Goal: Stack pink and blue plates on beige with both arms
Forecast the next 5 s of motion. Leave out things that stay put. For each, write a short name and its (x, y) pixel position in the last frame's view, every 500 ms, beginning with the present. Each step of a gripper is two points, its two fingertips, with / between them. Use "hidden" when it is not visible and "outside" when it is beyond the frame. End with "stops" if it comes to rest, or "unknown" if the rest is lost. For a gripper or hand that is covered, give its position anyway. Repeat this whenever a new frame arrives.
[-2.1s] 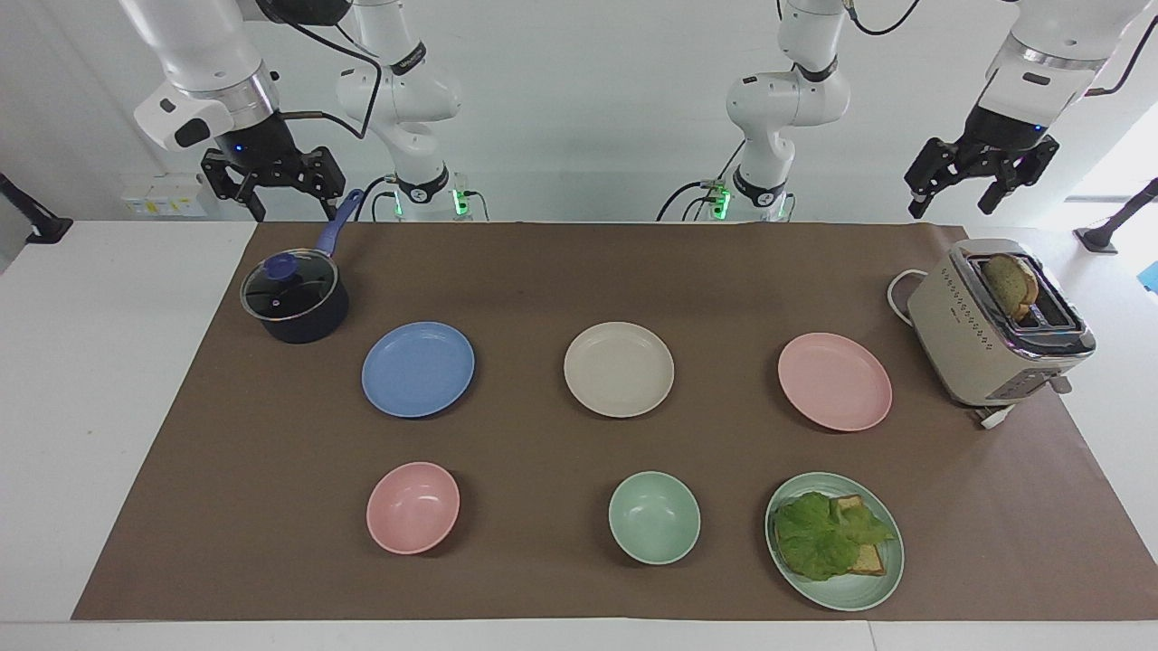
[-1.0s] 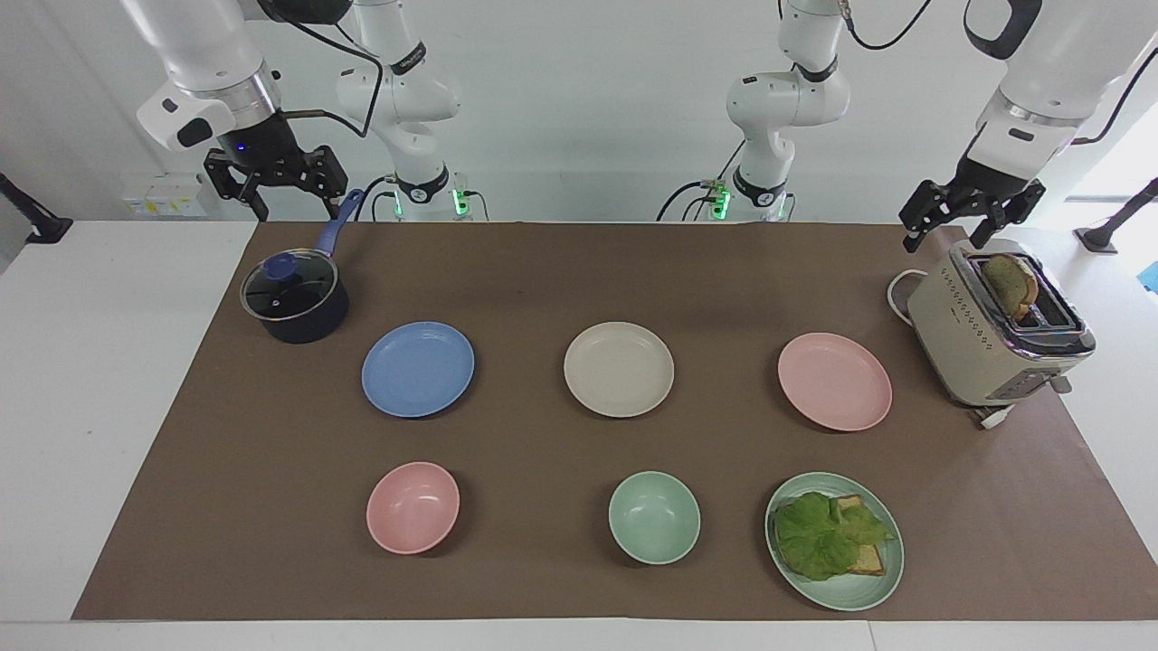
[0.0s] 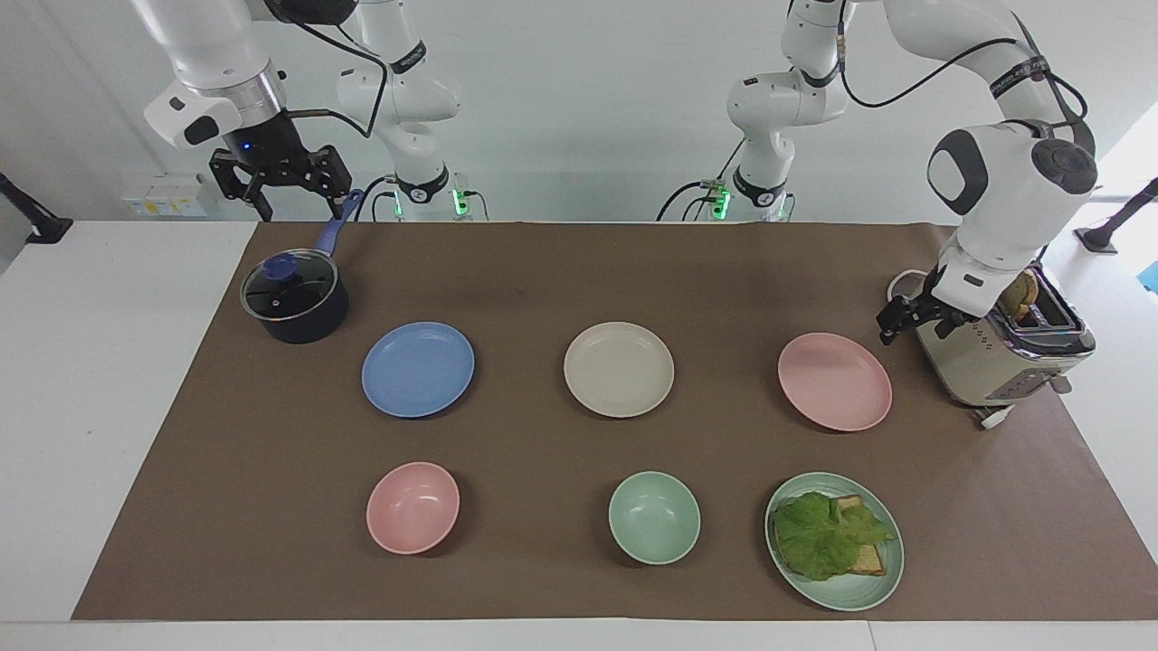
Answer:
pink plate: (834, 382) (834, 382) (834, 382) (834, 381) (833, 378) (830, 369) (791, 359) (718, 353) (653, 350) (622, 356) (619, 363)
robot's left gripper: (882, 346)/(933, 340) (876, 365)/(922, 357) (863, 370)/(906, 360) (866, 369)/(890, 362) (876, 364)/(880, 363) (879, 342)/(881, 341) (818, 334)/(820, 334) (762, 333)/(764, 333) (698, 330)/(700, 330) (669, 338)/(671, 338) (665, 341)/(670, 340)

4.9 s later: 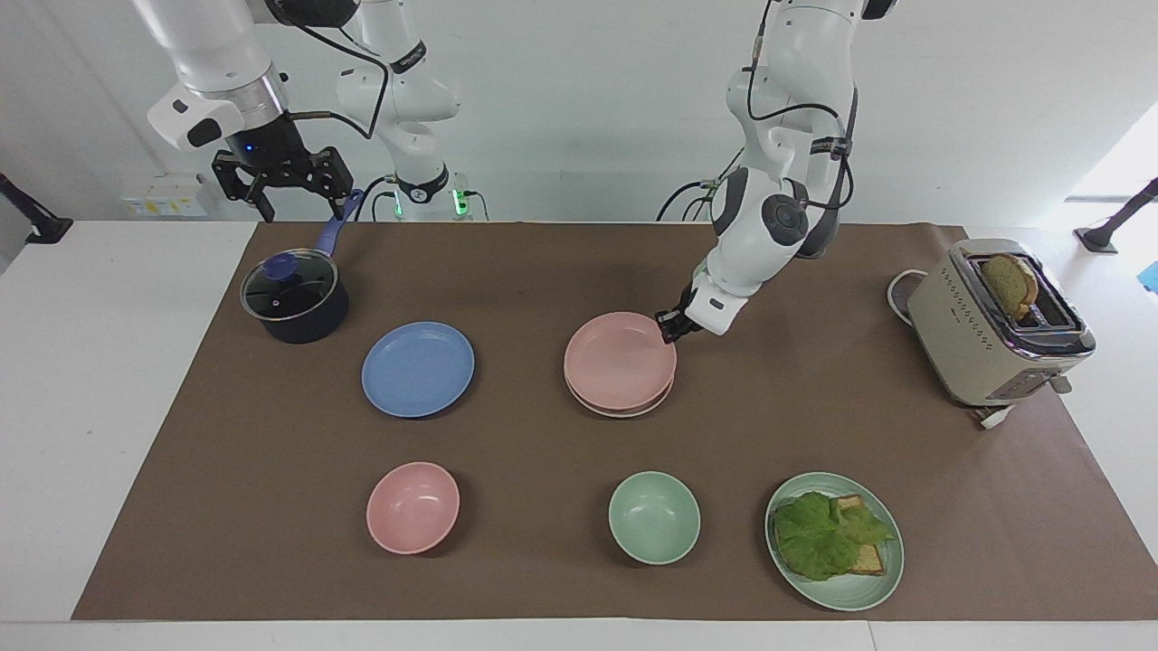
blue plate: (418, 369) (418, 369) (418, 369) (418, 369) (418, 369) (418, 369) (415, 357) (411, 358) (416, 335) (543, 347) (606, 359)
robot's left gripper: (666, 341)/(669, 340) (657, 343)/(682, 338) (694, 347)/(736, 339) (819, 332)/(869, 326) (869, 301)/(925, 298) (884, 258)/(944, 256) (889, 248)/(949, 246) (890, 245)/(950, 243) stops
robot's right gripper: (272, 217)/(338, 215) (273, 219)/(339, 217) (297, 275)/(359, 271) (332, 354)/(386, 349) (330, 366)/(380, 357) (343, 368)/(377, 360) (360, 366)/(363, 365) (350, 355)/(352, 355) (384, 335)/(386, 334) (484, 338)/(486, 338) (547, 350)/(549, 350)

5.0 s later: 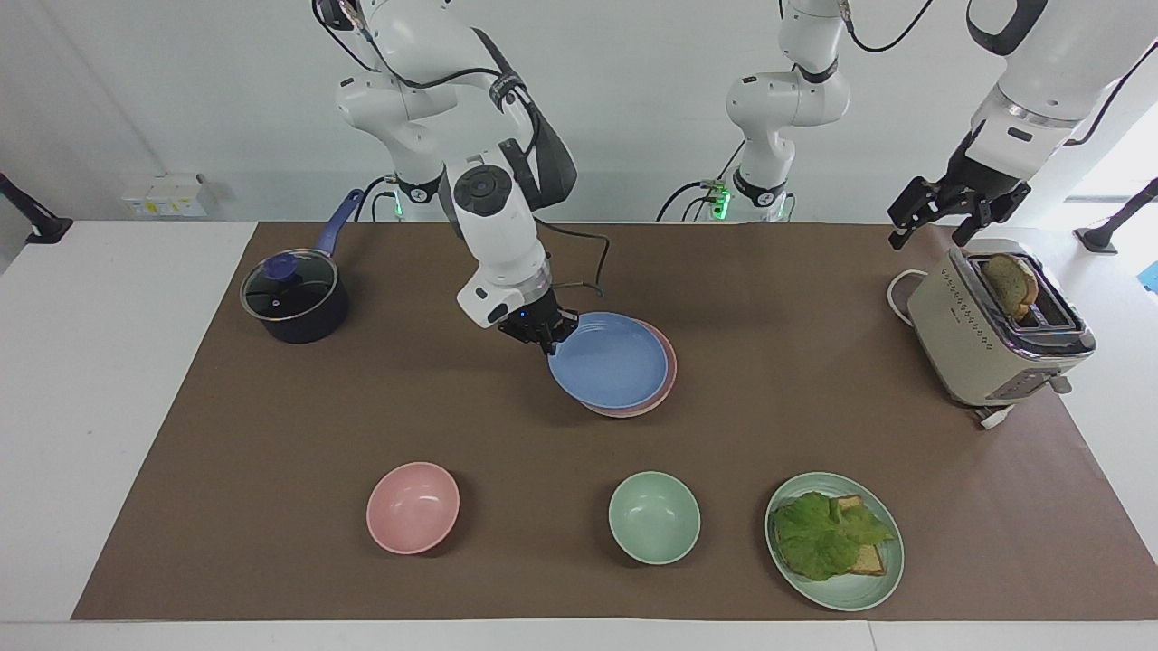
robot's right gripper: (547, 350)/(550, 350) (548, 355)/(551, 355) (557, 356)/(559, 356) (554, 358)/(559, 358) (538, 357)/(577, 358) (484, 361)/(536, 363) (396, 339)/(453, 340) (330, 278)/(391, 281) (297, 234)/(362, 238) (277, 217)/(343, 219) (277, 221)/(343, 222)

